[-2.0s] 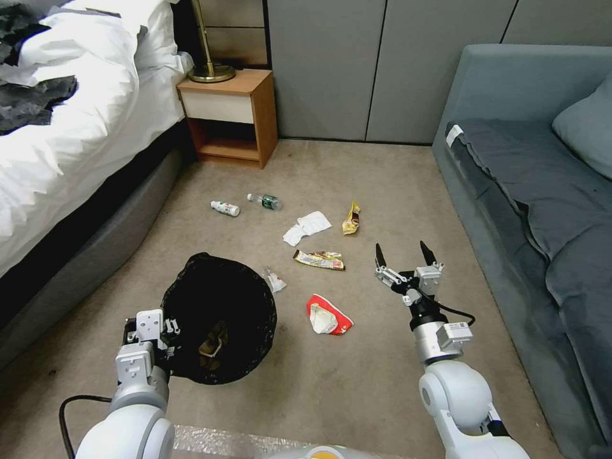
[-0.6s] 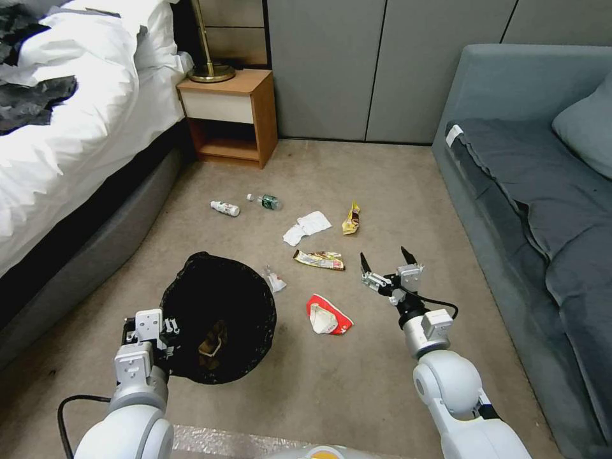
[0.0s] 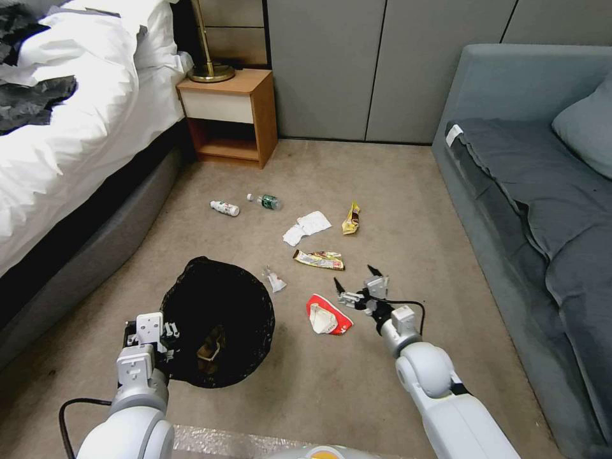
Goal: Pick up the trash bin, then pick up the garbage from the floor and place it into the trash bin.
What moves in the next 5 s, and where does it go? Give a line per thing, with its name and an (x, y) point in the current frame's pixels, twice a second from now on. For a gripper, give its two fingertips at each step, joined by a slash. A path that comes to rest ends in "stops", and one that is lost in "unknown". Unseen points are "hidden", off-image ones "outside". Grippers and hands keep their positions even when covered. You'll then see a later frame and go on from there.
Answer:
black lined trash bin: (217, 323) (215, 327) (216, 332) (217, 336) (218, 336) (218, 336) (219, 334) stops
crushed red and white paper cup: (329, 315) (329, 315) (329, 315) (329, 315) (329, 315) (328, 315) (333, 310) (332, 275) (296, 277) (253, 290) (236, 307)
robot's left gripper: (164, 311)/(164, 310) (161, 315)/(162, 315) (161, 320)/(163, 320) (162, 324)/(163, 324) (164, 324)/(165, 324) (164, 322)/(165, 322) (165, 321)/(166, 321) (167, 321)/(168, 321) (169, 320)/(170, 320) stops
robot's right gripper: (366, 267)/(334, 279) (347, 279)/(319, 294) (346, 289)/(320, 305) (344, 296)/(320, 313) (337, 301)/(314, 317) (327, 310)/(317, 317) (325, 311)/(325, 311) (326, 282)/(326, 282) (276, 239)/(276, 240) (227, 290)/(227, 290) (225, 319)/(225, 319)

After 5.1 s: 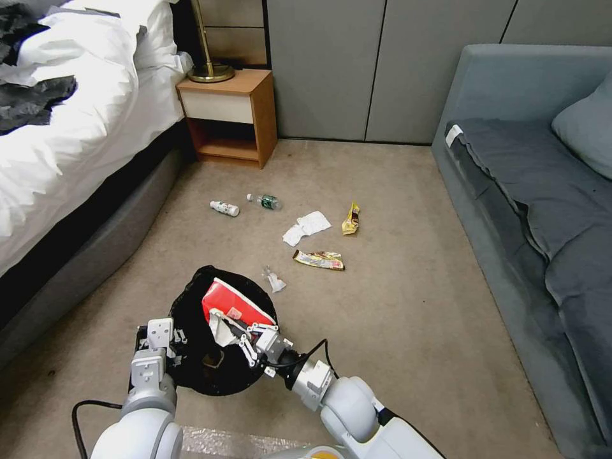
crushed red and white paper cup: (236, 312) (221, 342) (215, 349) (218, 344) (221, 339) (223, 334) (221, 331) stops
long yellow and brown snack wrapper: (319, 260) (319, 260) (319, 260) (319, 260) (319, 260) (319, 260) (319, 260) (319, 262) (319, 264) (319, 275) (320, 295)
small clear and white plastic wrapper: (274, 280) (274, 280) (274, 280) (274, 280) (274, 280) (274, 280) (274, 280) (274, 282) (274, 284) (272, 297) (270, 320)
robot's right gripper: (224, 322)/(224, 322) (227, 320)/(216, 334) (236, 309)/(209, 344) (244, 294)/(210, 334) (261, 291)/(225, 322) (318, 248)/(277, 268) (372, 261)/(331, 269) (399, 264)/(359, 266) stops

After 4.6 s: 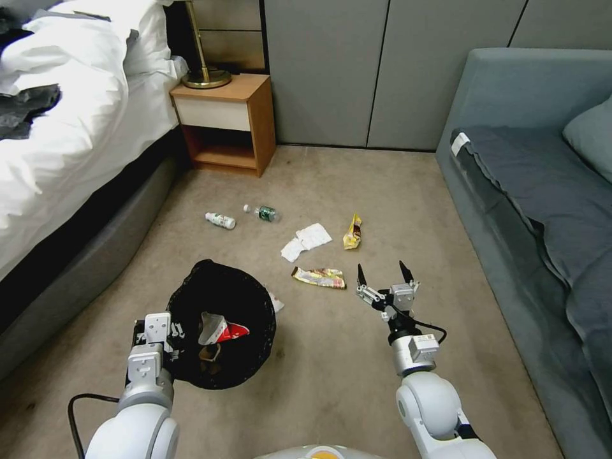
crushed red and white paper cup: (221, 329) (221, 328) (221, 327) (220, 329) (218, 333) (215, 338) (215, 340) (214, 342) (216, 342) stops
long yellow and brown snack wrapper: (319, 278) (320, 297) (320, 316) (320, 317) (320, 317) (320, 318) (318, 319) (315, 320) (317, 318) (319, 315) (321, 308)
small clear and white plastic wrapper: (272, 300) (270, 323) (268, 347) stops
robot's left gripper: (169, 311)/(170, 311) (168, 310)/(169, 310) (168, 309)/(169, 309) (167, 311)/(168, 311) (167, 314)/(168, 314) (163, 319)/(164, 319) (164, 322)/(165, 322) (164, 323)/(164, 323) (162, 324)/(163, 324) (165, 321)/(165, 321) (169, 320)/(170, 320)
robot's right gripper: (400, 263)/(360, 266) (397, 264)/(357, 267) (391, 265)/(352, 270) (386, 259)/(347, 269) (351, 267)/(322, 287) (337, 291)/(318, 318) (347, 296)/(330, 322) (337, 298)/(320, 323) (326, 314)/(316, 327) (326, 321)/(325, 322) (328, 309)/(328, 309)

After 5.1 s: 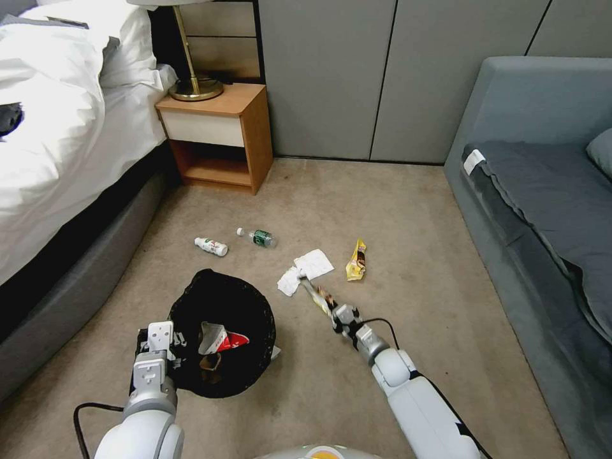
long yellow and brown snack wrapper: (319, 297) (263, 270) (223, 298) (215, 314) (220, 324) (224, 333) (219, 332) (219, 328) (220, 326) stops
small clear and white plastic wrapper: (268, 348) (268, 348) hidden hidden hidden hidden (268, 348) (268, 348) (270, 346) (289, 340) (326, 337)
robot's right gripper: (326, 298)/(326, 298) (280, 259)/(280, 259) (228, 308)/(228, 308) (233, 315)/(229, 320) (244, 308)/(223, 331) (255, 295)/(223, 331) (323, 233)/(281, 254) (374, 268)/(335, 279) (386, 270)/(347, 278) (386, 265)/(347, 273) (385, 264)/(346, 273)

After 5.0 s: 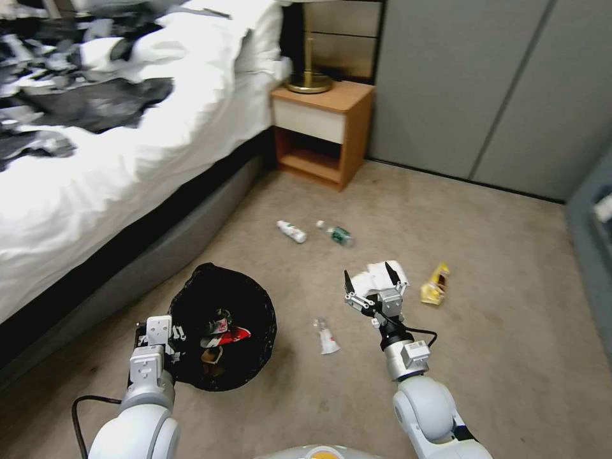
black lined trash bin: (222, 328) (222, 326) (221, 328) (220, 330) (221, 332) (221, 332) (221, 331) (223, 330) (226, 333) (229, 335) (233, 335)
crushed red and white paper cup: (225, 337) (225, 335) (224, 338) (223, 339) (223, 341) (224, 341) (224, 340) (226, 339) (228, 342) (231, 344) (236, 345)
long yellow and brown snack wrapper: (218, 323) (218, 321) (217, 324) (216, 326) (217, 328) (218, 328) (218, 327) (219, 326) (221, 329) (224, 331) (229, 332)
small clear and white plastic wrapper: (326, 337) (350, 339) (350, 339) (350, 339) (350, 339) (350, 339) (349, 339) (352, 331) (308, 296) (270, 289) (253, 313)
robot's left gripper: (170, 314)/(171, 314) (170, 313)/(171, 313) (170, 315)/(171, 315) (169, 317)/(170, 317) (170, 317)/(171, 317) (170, 318)/(170, 318) (170, 317)/(171, 317) (171, 317)/(172, 317) (174, 318)/(175, 318) (178, 320)/(179, 320) (186, 320)/(186, 320)
robot's right gripper: (385, 264)/(346, 273) (380, 267)/(341, 276) (362, 286)/(328, 296) (362, 310)/(332, 319) (368, 326)/(339, 335) (357, 331)/(335, 339) (348, 335)/(341, 337) (348, 324)/(348, 324) (319, 258)/(318, 258) (254, 291)/(253, 291) (246, 312)/(246, 312)

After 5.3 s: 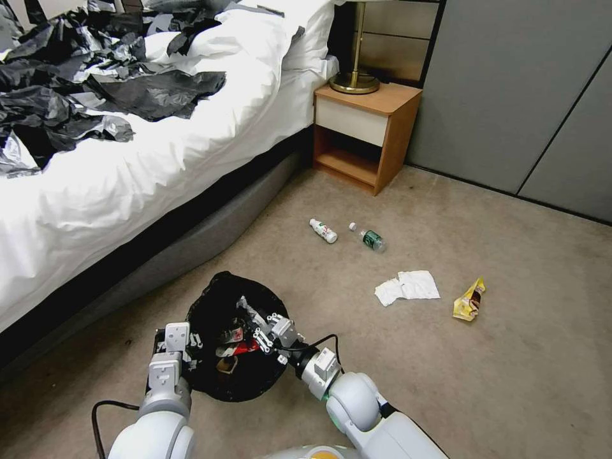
crushed red and white paper cup: (239, 347) (241, 348) (242, 348) (243, 347) (243, 345) (241, 345) (243, 342) (243, 341) (245, 337) stops
long yellow and brown snack wrapper: (232, 333) (234, 333) (236, 332) (236, 332) (236, 330) (235, 330) (236, 327) (236, 326) (237, 323) stops
small clear and white plastic wrapper: (252, 314) (255, 326) (256, 331) (256, 330) (256, 328) (255, 328) (256, 325) (256, 324) (257, 321) stops
robot's right gripper: (250, 309)/(243, 316) (262, 301)/(237, 325) (267, 285)/(233, 317) (310, 251)/(271, 275) (385, 264)/(345, 273) (401, 267)/(359, 273) stops

